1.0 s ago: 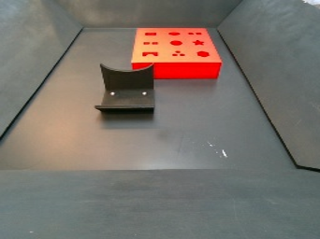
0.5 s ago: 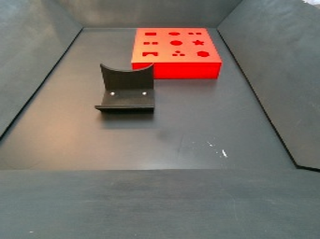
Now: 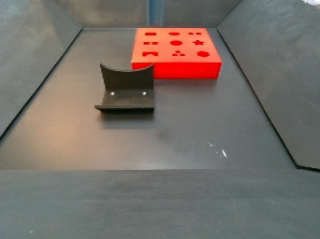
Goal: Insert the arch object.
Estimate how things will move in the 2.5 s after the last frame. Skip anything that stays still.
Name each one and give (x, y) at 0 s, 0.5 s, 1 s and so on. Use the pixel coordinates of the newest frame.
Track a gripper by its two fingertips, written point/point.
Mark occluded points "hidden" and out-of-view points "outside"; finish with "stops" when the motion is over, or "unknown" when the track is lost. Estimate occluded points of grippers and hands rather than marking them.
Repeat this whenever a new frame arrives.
blue arch peg: (155, 5) (147, 20) (148, 29) (150, 39) (151, 48) (149, 53)
robot gripper: outside (136, 13)/(158, 13) (137, 23)/(158, 23) (139, 33)/(159, 32) (141, 43)/(159, 42) (139, 49)/(158, 48)

